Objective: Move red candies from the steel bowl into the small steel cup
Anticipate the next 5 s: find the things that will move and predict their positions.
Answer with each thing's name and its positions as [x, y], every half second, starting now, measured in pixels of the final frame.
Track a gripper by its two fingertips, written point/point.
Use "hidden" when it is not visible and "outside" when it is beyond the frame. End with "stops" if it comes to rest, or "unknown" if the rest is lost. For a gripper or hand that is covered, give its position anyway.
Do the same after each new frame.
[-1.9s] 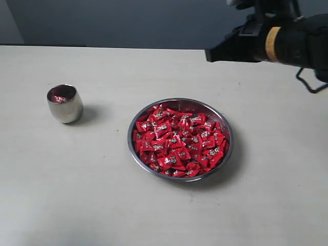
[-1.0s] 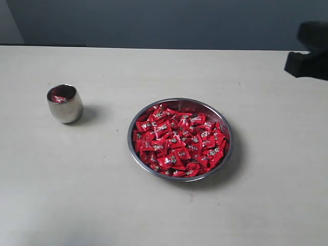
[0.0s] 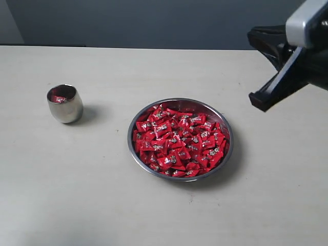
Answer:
red wrapped candy: [162, 128] [162, 128] [162, 128] [162, 128] [162, 128] [162, 128] [162, 128] [162, 130] [156, 128] [155, 120] [148, 90]
robot's right gripper: [254, 30]/[254, 29] [220, 74]/[220, 74] [190, 101]/[190, 101] [175, 119]/[175, 119] [162, 118]/[175, 115] [155, 113]/[172, 110] [154, 120]/[171, 118] [152, 127]/[169, 126] [152, 129]/[154, 129] [153, 124]/[154, 123] [155, 79]/[156, 79]

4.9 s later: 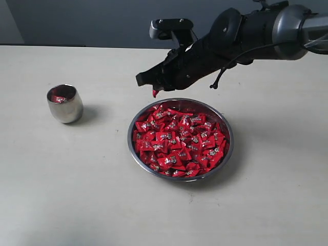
red wrapped candy: [155, 91] [120, 84] [85, 78] [64, 94] [64, 93] [64, 96] stops
robot's right gripper: [154, 87]/[155, 87] [142, 59]/[143, 59] [80, 65]/[81, 65] [59, 86]/[59, 85] [60, 81]/[61, 81] [58, 85]/[58, 84] [51, 89]/[66, 82] [55, 73]/[63, 69] [99, 27]/[99, 27] [179, 44]/[179, 44] [204, 88]/[204, 88]

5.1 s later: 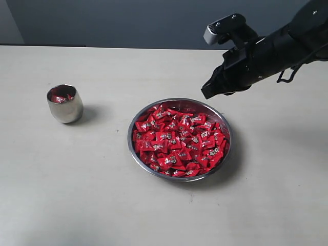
red wrapped candy: [159, 146] [159, 146] [159, 146] [159, 146] [160, 147] [160, 147] [159, 147] [159, 140] [170, 104] [182, 95] hidden
robot's right gripper: [204, 90]/[204, 90] [172, 119]/[172, 119] [160, 129]/[160, 129] [155, 134]/[164, 129] [155, 139]/[168, 134] [152, 145]/[166, 141] [152, 146]/[162, 143] [155, 138]/[155, 138] [170, 91]/[170, 91] [183, 89]/[183, 89] [164, 55]/[164, 55]

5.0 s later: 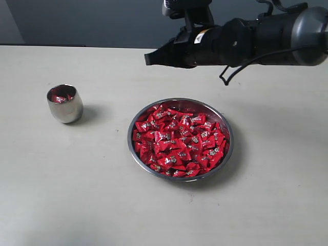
red wrapped candy: hidden hidden [59, 90] [60, 93] [60, 96] stops
robot's right gripper: [164, 55]/[164, 55] [108, 43]/[108, 43] [59, 64]/[59, 64] [55, 83]/[55, 83] [48, 89]/[64, 82] [56, 76]/[57, 76] [100, 43]/[100, 43] [205, 77]/[205, 77] [205, 117]/[205, 117] [183, 111]/[183, 111] [180, 129]/[180, 129]

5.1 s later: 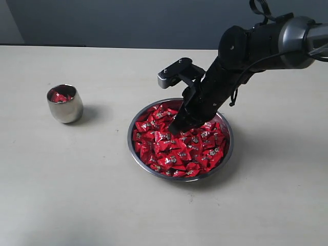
robot's right gripper: [180, 130]/[180, 130] [173, 133]/[187, 122] [174, 134]/[186, 125] [174, 130]/[186, 120] [174, 130]/[186, 120] [175, 135]/[187, 126] [181, 131]/[181, 130] [179, 116]/[179, 116] [180, 121]/[180, 121] [176, 132]/[185, 126] [175, 132]/[186, 124]

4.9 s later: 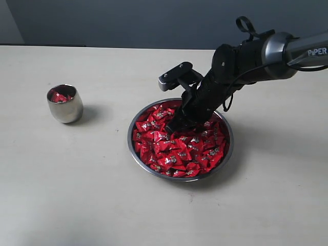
red wrapped candy: hidden hidden hidden hidden [177, 132] [174, 126] [172, 124] [170, 121] [166, 116] [153, 102] [128, 82]
robot's right gripper: [175, 132]/[186, 124] [168, 135]/[178, 127] [174, 132]/[178, 129] [178, 131]/[178, 131] [178, 129]/[178, 129] [174, 117]/[174, 117] [173, 117]/[173, 117] [171, 117]/[171, 117] [167, 116]/[167, 116] [155, 90]/[155, 90] [126, 69]/[126, 69]

